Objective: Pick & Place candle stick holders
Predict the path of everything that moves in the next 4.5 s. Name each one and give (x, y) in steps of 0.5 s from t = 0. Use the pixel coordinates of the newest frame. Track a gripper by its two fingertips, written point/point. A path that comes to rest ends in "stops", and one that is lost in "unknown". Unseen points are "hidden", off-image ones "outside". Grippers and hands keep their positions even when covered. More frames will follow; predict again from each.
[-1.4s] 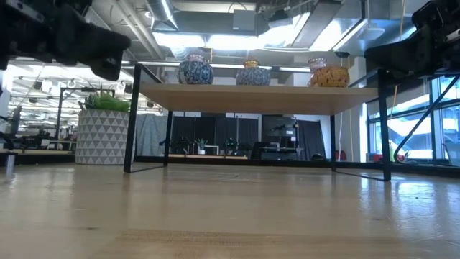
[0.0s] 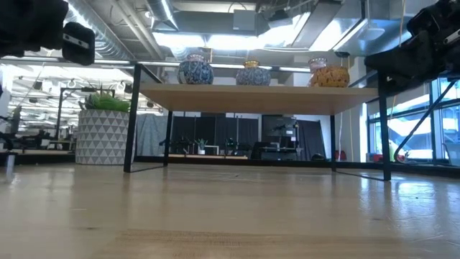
robot's left gripper: (61, 4)/(61, 4) (69, 44)/(69, 44) (72, 46)/(71, 46) stops

